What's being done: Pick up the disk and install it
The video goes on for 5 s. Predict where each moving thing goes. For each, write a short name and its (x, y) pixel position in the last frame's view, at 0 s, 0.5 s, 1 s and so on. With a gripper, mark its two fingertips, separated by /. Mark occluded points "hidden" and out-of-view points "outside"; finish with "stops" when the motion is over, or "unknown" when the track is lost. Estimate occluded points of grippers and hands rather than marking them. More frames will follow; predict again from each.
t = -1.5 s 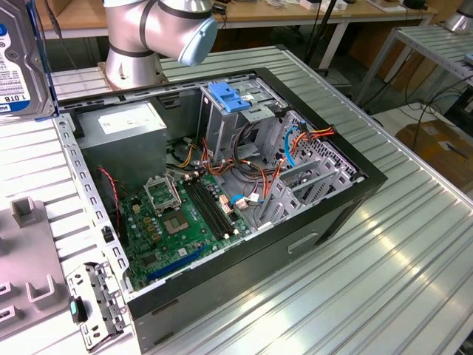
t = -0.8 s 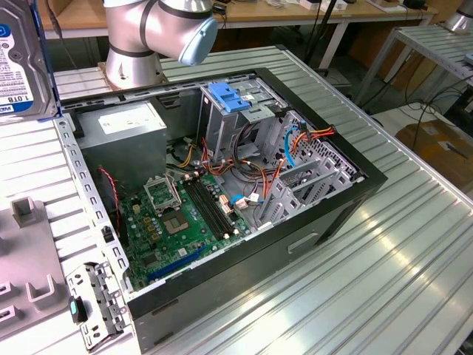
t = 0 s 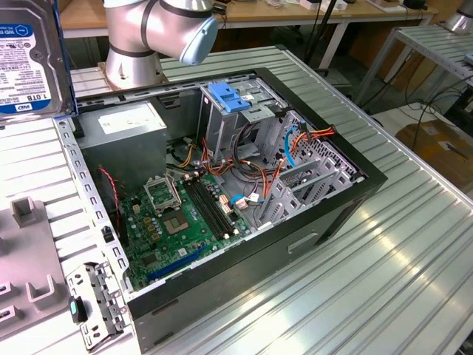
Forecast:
hard disk in blue caddy: (10, 58) (21, 57) (31, 56) (50, 55) (60, 56) (65, 60) (81, 59) (96, 59) (112, 58) (131, 57) (141, 56)
gripper: outside outside outside (19, 23)/(24, 38) (26, 26)/(31, 40) (30, 30)/(36, 44) (41, 31)/(47, 45) (66, 31)/(73, 45) (87, 31)/(94, 44) (108, 31)/(117, 44) (117, 31)/(125, 43)

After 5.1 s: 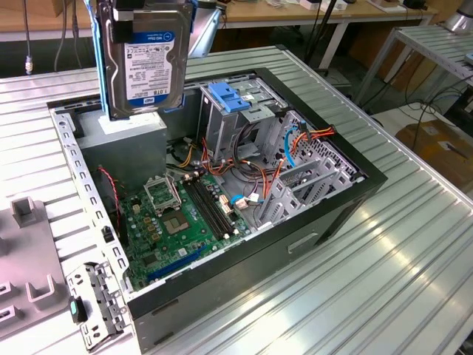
hard disk in blue caddy: (143, 56) (144, 56) (145, 57) (147, 60) (150, 64) (153, 67) (157, 68) (162, 68) (166, 68) (172, 73) (177, 79)
gripper: (118, 31)/(126, 43) (119, 31)/(127, 43) (120, 32)/(128, 45) (122, 35)/(130, 48) (124, 38)/(133, 51) (127, 42)/(136, 56) (130, 44)/(139, 58) (135, 44)/(145, 57) (143, 43)/(152, 56) (147, 48)/(157, 61) (154, 57)/(165, 71)

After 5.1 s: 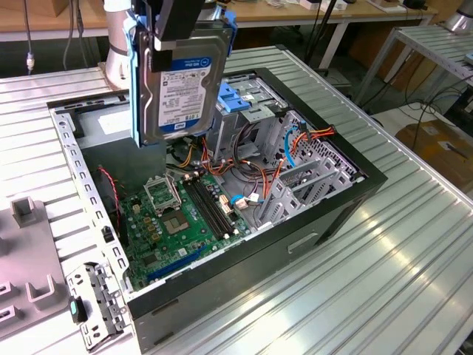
hard disk in blue caddy: (180, 81) (190, 83) (205, 83) (223, 82) (238, 90) (252, 97) (266, 104) (280, 110) (288, 109) (296, 109) (302, 108)
gripper: (155, 58)/(166, 72) (169, 60)/(180, 75) (190, 58)/(202, 72) (210, 57)/(221, 70) (216, 63)/(229, 77) (227, 76)/(240, 91) (241, 87)/(255, 102) (269, 87)/(283, 102) (287, 85)/(301, 99) stops

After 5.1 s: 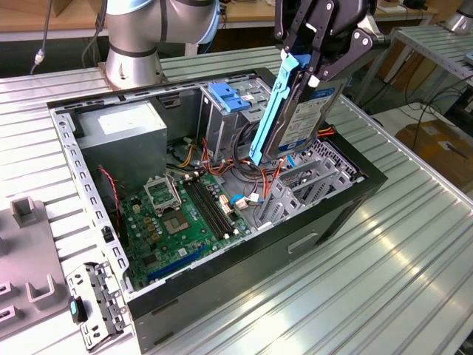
hard disk in blue caddy: (302, 108) (302, 108) (306, 110) (311, 113) (315, 117) (320, 121) (324, 124) (324, 125) (326, 127) (330, 130) (328, 131)
gripper: (289, 84)/(303, 98) (289, 85)/(303, 99) (291, 89)/(305, 102) (302, 89)/(316, 103) (306, 93)/(320, 106) (311, 99)/(326, 113) (314, 103)/(328, 116) (314, 103)/(328, 116) (318, 107)/(332, 120) (320, 109)/(334, 121) (319, 111)/(333, 123)

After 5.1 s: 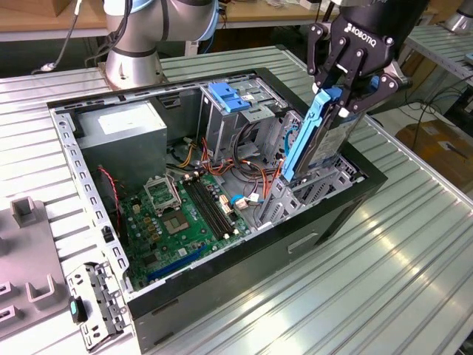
hard disk in blue caddy: (328, 132) (327, 133) (325, 136) (323, 139) (323, 140) (322, 141) (322, 141) (315, 154) (298, 186) (295, 193) (295, 193)
gripper: (319, 111)/(333, 124) (317, 114)/(331, 126) (316, 117)/(329, 129) (315, 118)/(328, 131) (314, 119)/(327, 132) (314, 120)/(327, 133) (314, 120)/(327, 133) (312, 119)/(328, 135) (309, 124)/(326, 140) (306, 131)/(322, 147) (309, 141)/(315, 148)

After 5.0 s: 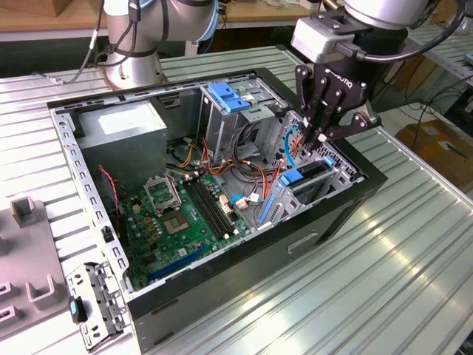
gripper: (309, 141)/(315, 148) (310, 150)/(310, 150) (309, 151)/(309, 152) (309, 151)/(309, 152) (309, 151)/(309, 152) (311, 151)/(311, 151) (323, 146)/(323, 146) (334, 142)/(335, 142) (336, 141)/(336, 141) stops

